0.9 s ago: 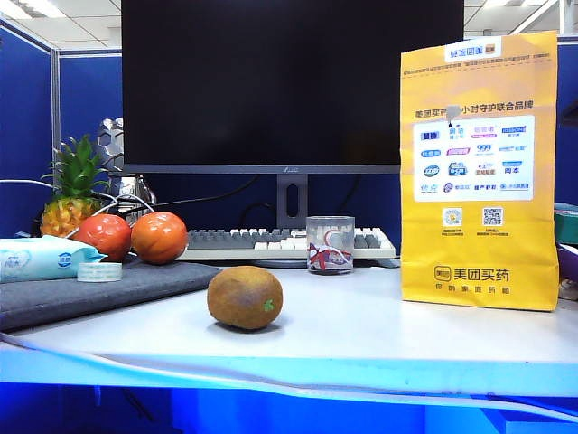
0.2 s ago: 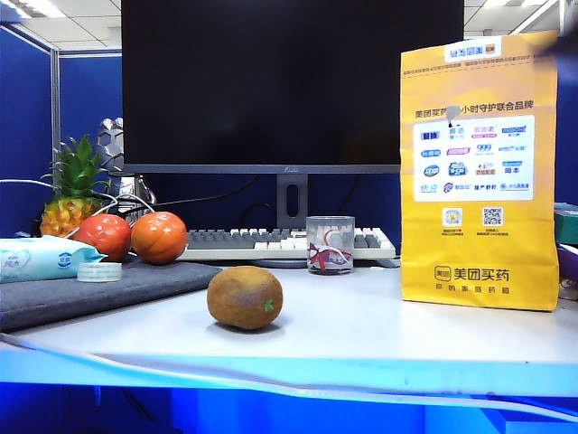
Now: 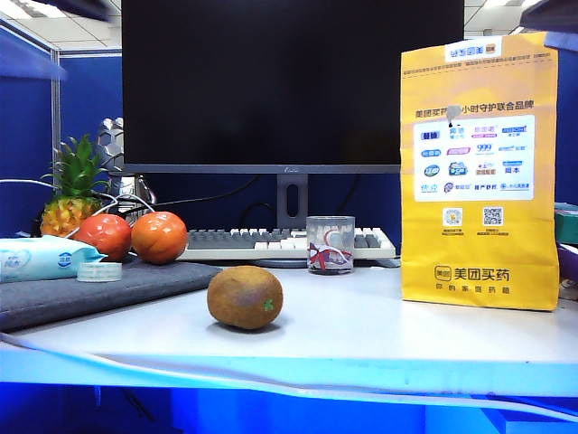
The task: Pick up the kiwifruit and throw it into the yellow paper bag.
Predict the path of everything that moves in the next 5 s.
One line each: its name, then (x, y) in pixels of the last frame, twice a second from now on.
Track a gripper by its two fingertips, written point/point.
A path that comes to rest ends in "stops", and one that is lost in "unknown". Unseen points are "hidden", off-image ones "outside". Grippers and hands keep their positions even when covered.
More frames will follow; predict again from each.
brown kiwifruit: (245, 297) (245, 297) (245, 297) (245, 297) (248, 297) (266, 298) (285, 298) (293, 300) (288, 300) (283, 299) (283, 299)
left gripper: (67, 75)/(110, 18) (131, 146)/(176, 104) (191, 220)/(257, 196) (189, 262)/(267, 251) (205, 289)/(286, 275) (232, 286)/(293, 273) (258, 281)/(295, 271) (260, 259)/(305, 243) (243, 217)/(314, 188) (234, 228)/(313, 200) (243, 278)/(327, 261)
right gripper: (519, 24)/(545, 44) (498, 65)/(526, 80) (453, 102)/(481, 114) (435, 94)/(461, 107) (430, 88)/(455, 100) (436, 116)/(461, 129) (442, 148)/(468, 161) (441, 157)/(468, 171) (439, 157)/(468, 172) (448, 166)/(455, 172) (440, 180)/(445, 187)

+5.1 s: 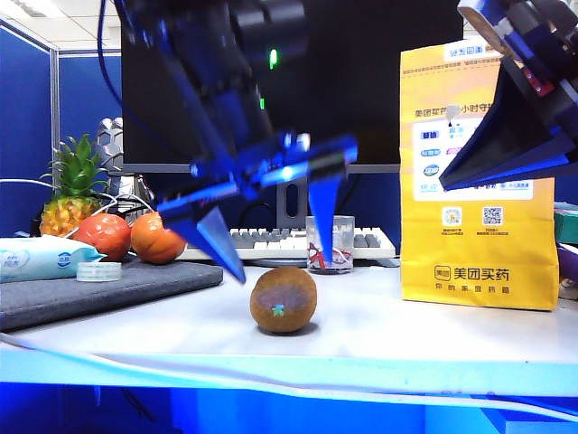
brown kiwifruit: (283, 299) (305, 301) (299, 213) (277, 81) hidden hidden hidden hidden hidden hidden hidden
left gripper: (244, 283)/(329, 268) (272, 292)/(334, 283) (271, 206)/(318, 203) (253, 78)/(291, 76) outside outside (430, 21)/(424, 0) outside outside outside (0, 149)/(20, 101)
right gripper: (439, 182)/(444, 189) (436, 178)/(442, 185) (436, 176)/(442, 184) (433, 100)/(438, 106) (430, 13)/(434, 20) outside outside outside outside outside outside

